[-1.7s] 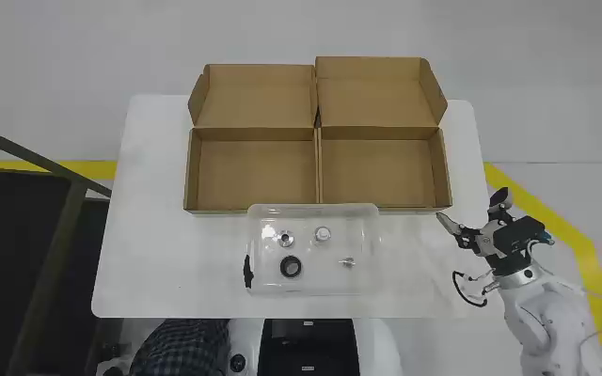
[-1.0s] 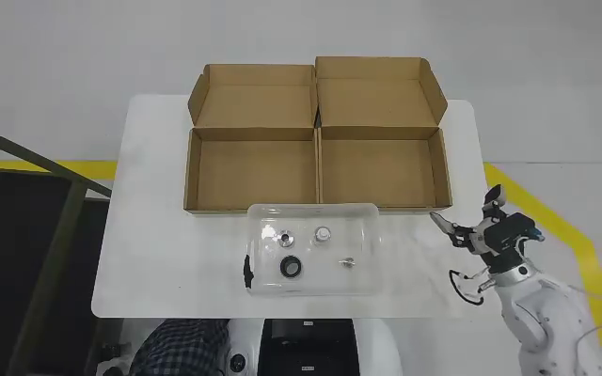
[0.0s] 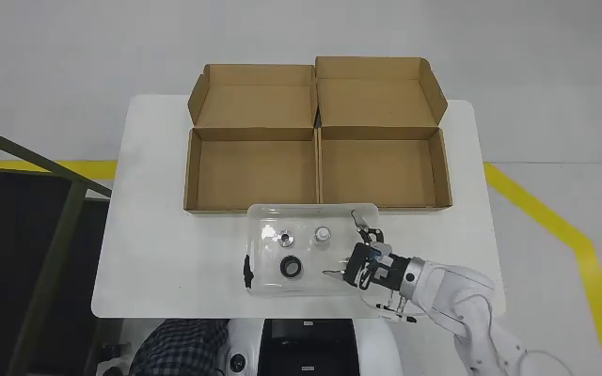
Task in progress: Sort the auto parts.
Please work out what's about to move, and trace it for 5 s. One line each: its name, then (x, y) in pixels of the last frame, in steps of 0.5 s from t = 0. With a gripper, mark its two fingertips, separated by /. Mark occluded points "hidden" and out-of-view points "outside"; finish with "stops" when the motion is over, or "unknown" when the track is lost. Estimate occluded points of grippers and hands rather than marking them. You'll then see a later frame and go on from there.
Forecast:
white plastic bottle: (323, 236) (323, 236) (323, 236) (323, 236) (318, 237) (339, 210) (363, 180) (374, 164) (367, 160) (358, 159) (351, 163)
robot's right gripper: (323, 275)/(349, 213) (313, 273)/(335, 212) (309, 262)/(326, 213) (312, 242)/(318, 224) (307, 246)/(313, 226) (320, 227)/(327, 204) (357, 182)/(365, 162) (366, 164)/(375, 148) (355, 163)/(367, 149) (348, 157)/(361, 147) (340, 162)/(353, 152)

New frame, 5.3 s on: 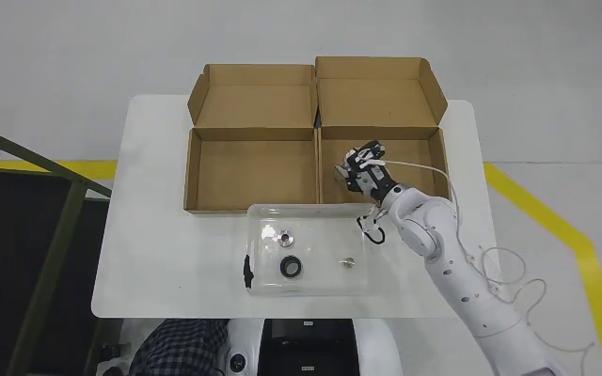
small yellowish part with metal top: (348, 262) (348, 262) hidden hidden (348, 262) (348, 262) hidden hidden hidden (339, 254) (326, 240)
robot's right gripper: (334, 168)/(354, 153) (326, 178)/(367, 146) (329, 186)/(377, 142) (328, 245)/(360, 185) (339, 280)/(355, 217) (343, 285)/(354, 224) (342, 279)/(350, 230) (342, 272)/(345, 242) (344, 263)/(345, 253) (335, 259)/(336, 251) (317, 244)/(320, 235)

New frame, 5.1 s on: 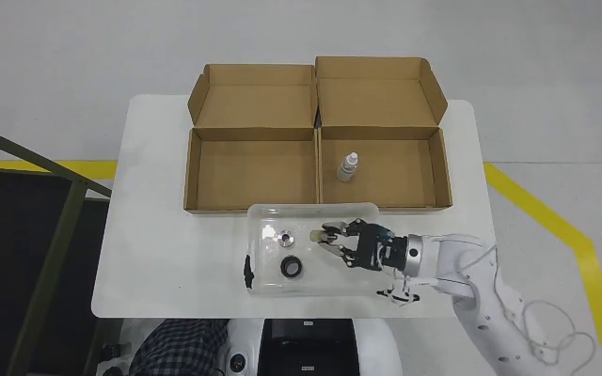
small yellowish part with metal top: (323, 236) (345, 215) (365, 209) (375, 204) (372, 199) (378, 181) (379, 173) stops
robot's right gripper: (318, 240)/(320, 231) (344, 218)/(346, 208) (368, 218)/(370, 207) (377, 211)/(379, 200) (371, 203)/(375, 193) (370, 179)/(375, 173) (372, 167)/(378, 163) (371, 171)/(377, 167) (362, 175)/(382, 161) (357, 175)/(392, 150) (353, 195)/(393, 157)

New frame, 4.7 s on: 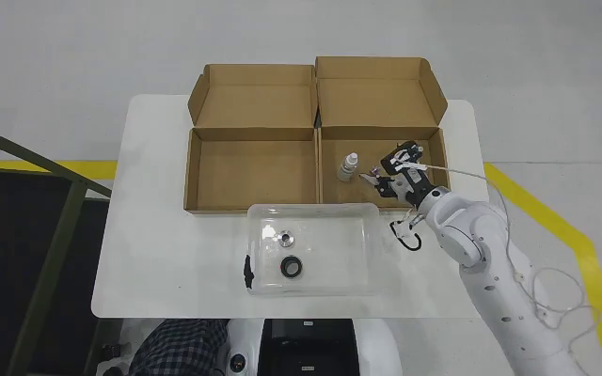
black cylindrical sleeve: (291, 267) (291, 267) (291, 267) (291, 267) (291, 267) (291, 267) (290, 262) (290, 252) stops
robot's right gripper: (358, 178)/(397, 149) (341, 213)/(380, 169) (311, 258)/(337, 202) (302, 279)/(319, 221) (298, 282)/(309, 227) (294, 285)/(303, 231) (290, 280)/(298, 234) (289, 266)/(296, 237) (298, 265)/(307, 227) (291, 275)/(300, 232) (287, 263)/(292, 237)

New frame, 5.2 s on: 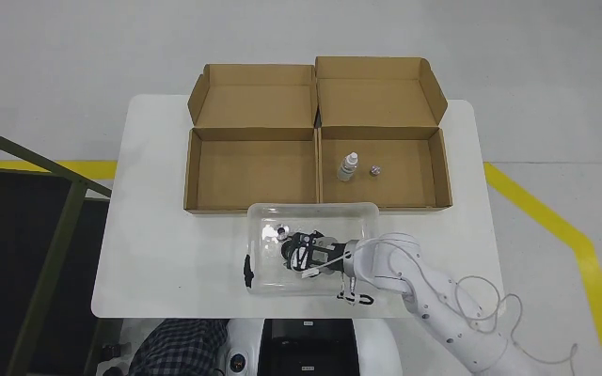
black cylindrical sleeve: (292, 251) (298, 243) (320, 228) (333, 217) (336, 213) (322, 200) (304, 183) (297, 178) stops
robot's right gripper: (285, 263)/(290, 238) (292, 257)/(297, 229) (312, 247)/(318, 214) (328, 230)/(335, 197) (327, 228)/(334, 196) (309, 219)/(320, 191) (294, 196)/(306, 170) (287, 187)/(300, 165) (283, 185)/(297, 164) (283, 189)/(296, 168) (284, 188)/(299, 164)

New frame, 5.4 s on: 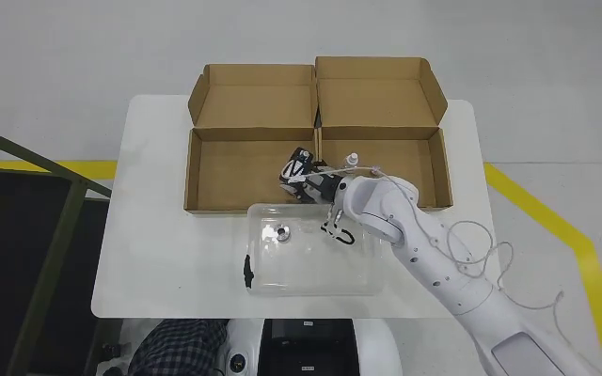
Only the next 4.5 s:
silver metal bushing: (282, 232) (282, 232) (282, 232) hidden hidden (280, 237) (277, 241) (293, 223) (302, 206) (307, 193)
robot's right gripper: (281, 189)/(299, 158) (273, 238)/(288, 192) (272, 266)/(282, 220) (274, 251)/(286, 209) (273, 247)/(283, 215) (274, 241)/(278, 226) (270, 249)/(273, 232) (284, 232)/(288, 212) (303, 210)/(308, 189) (300, 201)/(306, 182)

